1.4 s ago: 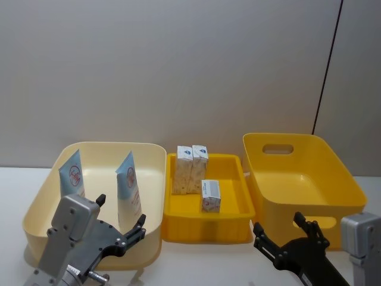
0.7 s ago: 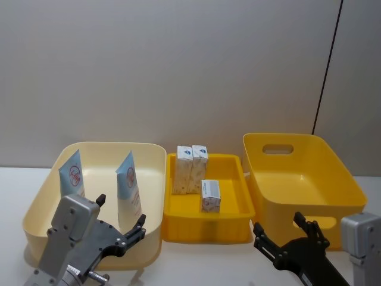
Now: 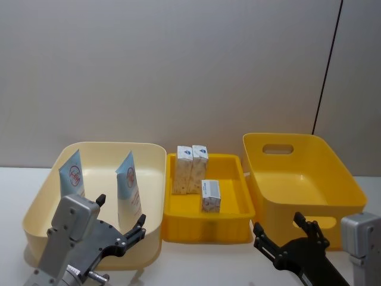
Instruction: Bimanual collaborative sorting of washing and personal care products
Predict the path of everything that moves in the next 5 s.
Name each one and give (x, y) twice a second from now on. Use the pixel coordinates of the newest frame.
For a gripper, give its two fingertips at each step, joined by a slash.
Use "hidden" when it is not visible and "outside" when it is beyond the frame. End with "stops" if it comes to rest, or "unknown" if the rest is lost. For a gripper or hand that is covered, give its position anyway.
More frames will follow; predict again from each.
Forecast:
robot's right gripper: (256, 225)/(296, 213) (256, 225)/(296, 213) (239, 210)/(277, 199) (215, 207)/(252, 195) (205, 199)/(240, 187) (199, 193)/(235, 182) (196, 193)/(231, 185) (188, 197)/(223, 189) (190, 197)/(223, 188) (198, 195)/(217, 189) (201, 195)/(215, 190)

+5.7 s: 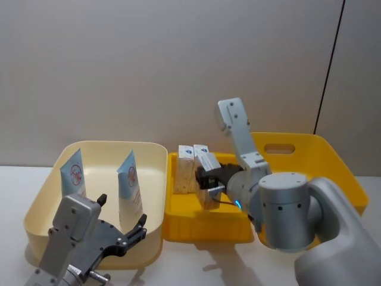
white tissue pack with red pattern: (208, 181) (226, 135) (276, 123) (326, 111) (321, 145) (317, 178) (312, 202) (308, 208) stops
robot's left gripper: (104, 195)/(142, 215) (104, 195)/(142, 215) (104, 195)/(142, 215) (104, 195)/(142, 215) (104, 195)/(142, 215) (104, 195)/(142, 215) (106, 192)/(144, 213) (109, 186)/(143, 207) (109, 178)/(142, 198) (111, 171)/(144, 191) (118, 168)/(150, 188)
robot's right gripper: (200, 168)/(215, 164) (220, 120)/(236, 117) (272, 88)/(290, 85) (317, 101)/(335, 98) (314, 125)/(331, 122) (299, 130)/(330, 126) (293, 132)/(333, 127) stops

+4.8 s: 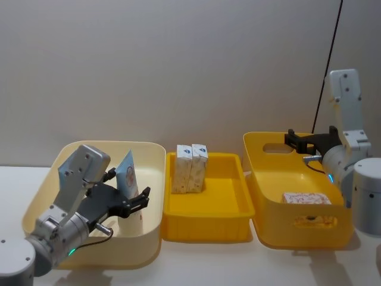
blue and white cleanser tube: (129, 196) (129, 196) (131, 195) (131, 194) (131, 193) (133, 184) (144, 144) (151, 114) (153, 100) (156, 86) (156, 85)
robot's left gripper: (116, 169)/(148, 188) (121, 168)/(149, 186) (130, 173)/(143, 180) (133, 174)/(140, 179) (132, 174)/(140, 179) (136, 166)/(143, 171) (145, 130)/(152, 136) (157, 78)/(165, 85) (157, 60)/(164, 67) (155, 62)/(162, 68) (155, 65)/(163, 72)
robot's right gripper: (292, 132)/(332, 127) (292, 132)/(332, 127) (292, 132)/(332, 127) (292, 132)/(332, 127) (292, 132)/(332, 127) (292, 132)/(332, 127) (292, 132)/(332, 127) (285, 118)/(324, 109) (267, 113)/(303, 96) (247, 117)/(279, 94) (225, 117)/(256, 93)

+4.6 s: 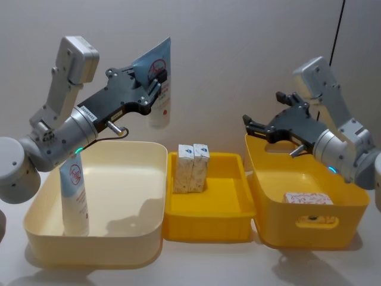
blue and white cleanser tube: (156, 83) (155, 85) (155, 87) (154, 89) (154, 92) (152, 94) (150, 96) (148, 98) stops
robot's left gripper: (155, 63)/(162, 69) (155, 65)/(163, 72) (153, 66)/(161, 72) (153, 69)/(161, 75) (153, 71)/(160, 78) (151, 73)/(159, 80) (149, 76)/(157, 83) (148, 78)/(156, 85) (148, 79)/(156, 85) (148, 79)/(156, 86) (143, 73)/(164, 90)
robot's right gripper: (244, 118)/(275, 94) (218, 117)/(249, 94) (182, 129)/(208, 103) (160, 131)/(185, 102) (149, 129)/(173, 99) (138, 134)/(162, 104) (132, 128)/(157, 99) (128, 127)/(152, 100) (130, 123)/(147, 105) stops

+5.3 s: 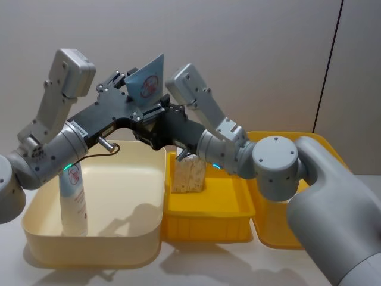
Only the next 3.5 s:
blue and white cleanser tube: (147, 99) (188, 83) (232, 69) (269, 69) (286, 83) (288, 106) (268, 149) (274, 176)
robot's right gripper: (132, 121)/(148, 105) (167, 103)/(183, 88) (221, 88)/(238, 74) (260, 92)/(277, 79) (274, 109)/(290, 98) (276, 132)/(291, 123) (274, 149)/(296, 137) (275, 154)/(298, 142)

